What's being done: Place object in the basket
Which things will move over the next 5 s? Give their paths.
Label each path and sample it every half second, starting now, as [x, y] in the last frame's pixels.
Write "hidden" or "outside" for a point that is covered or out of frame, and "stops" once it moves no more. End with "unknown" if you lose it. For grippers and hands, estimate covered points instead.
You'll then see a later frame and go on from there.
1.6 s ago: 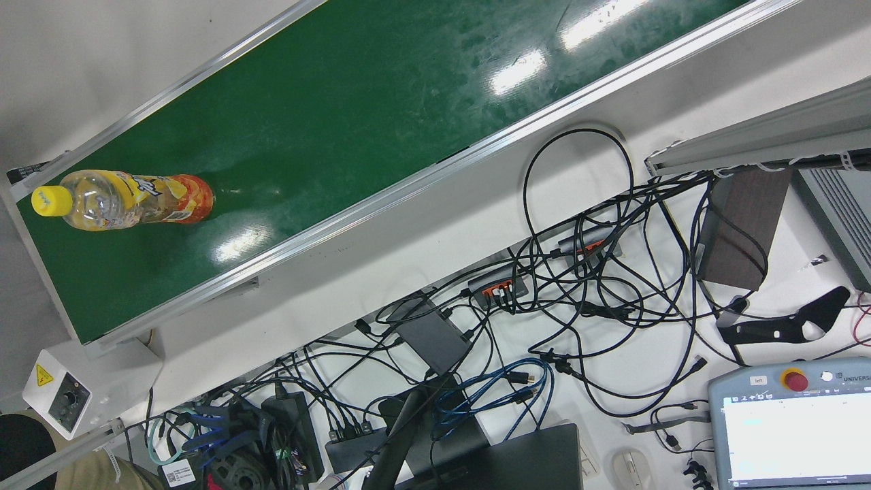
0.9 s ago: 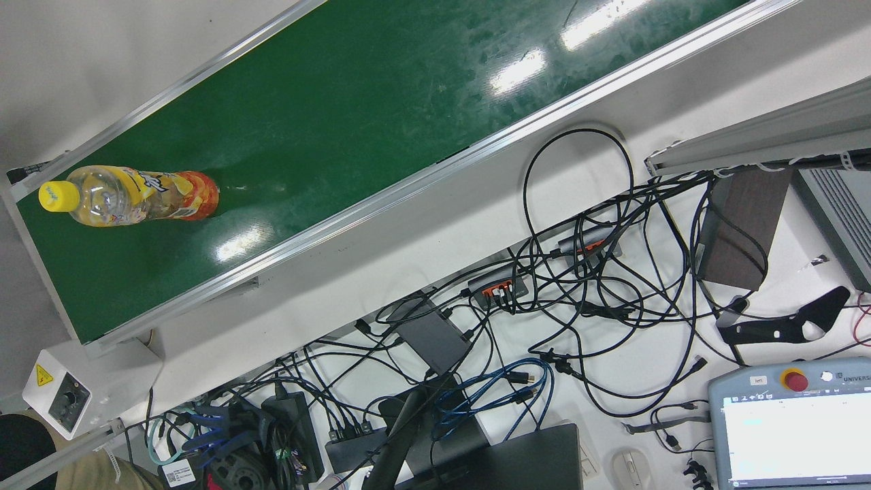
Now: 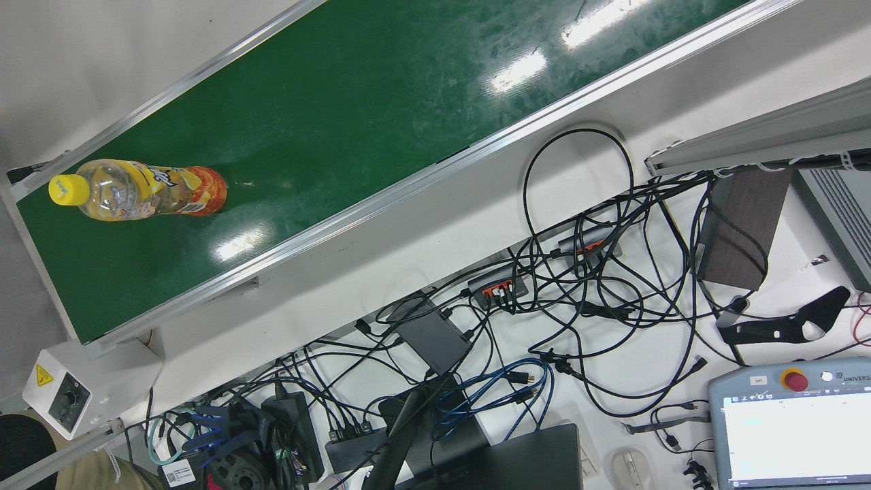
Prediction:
plastic drink bottle with yellow cap: [143, 191] [148, 187] [152, 184] [157, 181] [161, 178] [167, 175] [172, 172] [177, 169] [182, 166] [187, 162] [192, 159]

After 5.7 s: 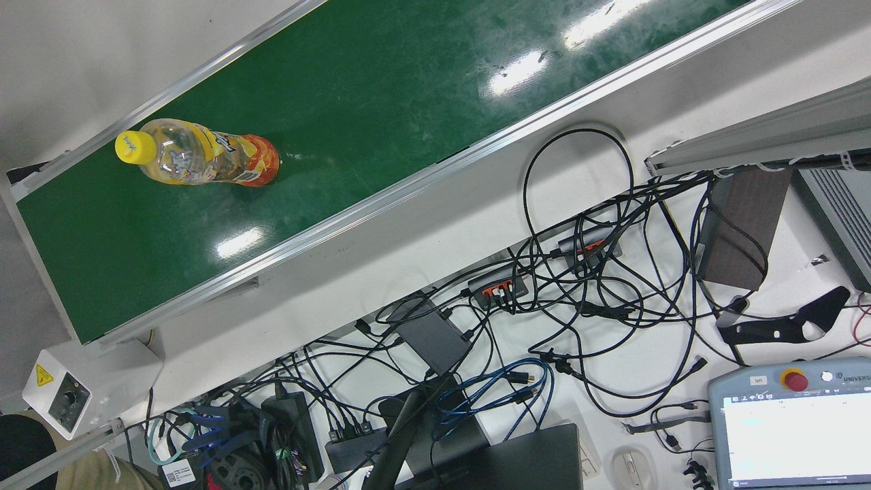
plastic drink bottle with yellow cap: [199, 154] [205, 151] [211, 147] [216, 143] [221, 140] [226, 137] [232, 134] [237, 130] [242, 126] [247, 123] [253, 119]

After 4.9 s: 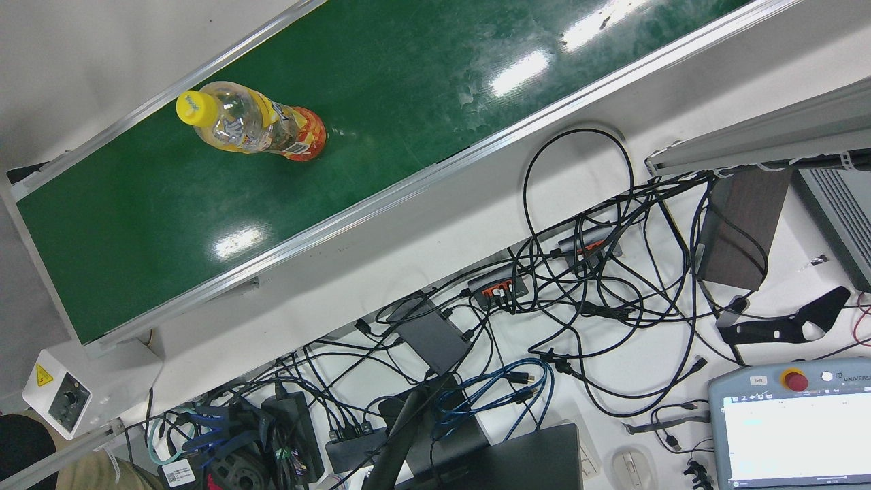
plastic drink bottle with yellow cap: [252, 120] [258, 116] [264, 113] [270, 109] [276, 106] [281, 103] [287, 100] [293, 97] [298, 93] [304, 89] [311, 86]

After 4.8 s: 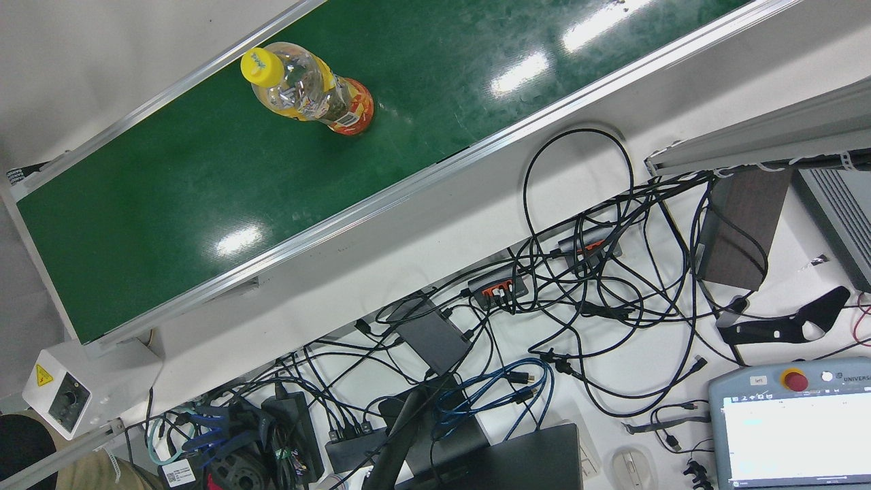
plastic drink bottle with yellow cap: [308, 87] [315, 84] [321, 80] [327, 76] [333, 73] [338, 69] [344, 66] [350, 62] [356, 58] [363, 55] [369, 51]

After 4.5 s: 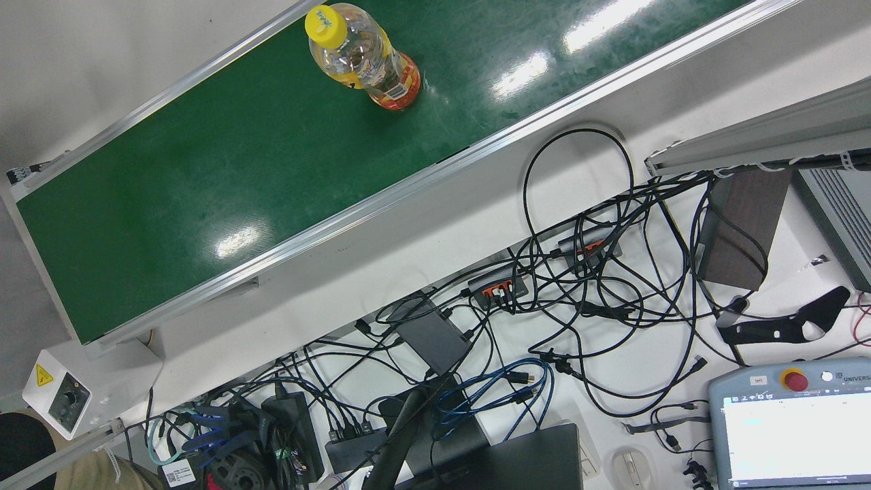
plastic drink bottle with yellow cap: [363, 54] [369, 51] [375, 47] [381, 44] [387, 41] [394, 39] [400, 35] [407, 32] [414, 28] [421, 24] [428, 21]

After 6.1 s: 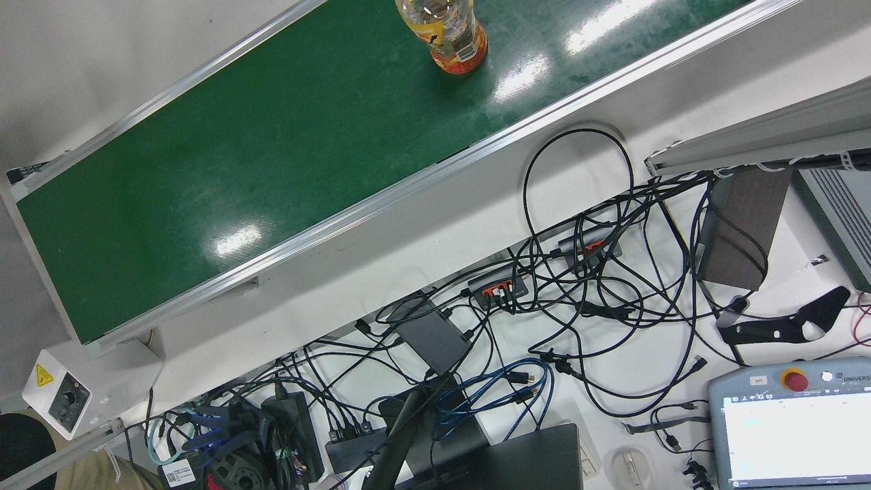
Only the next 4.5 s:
plastic drink bottle with yellow cap: [442, 15] [449, 13] [456, 10] [463, 8] [470, 6] [478, 5] [486, 4] [493, 2] [500, 2] [508, 0]

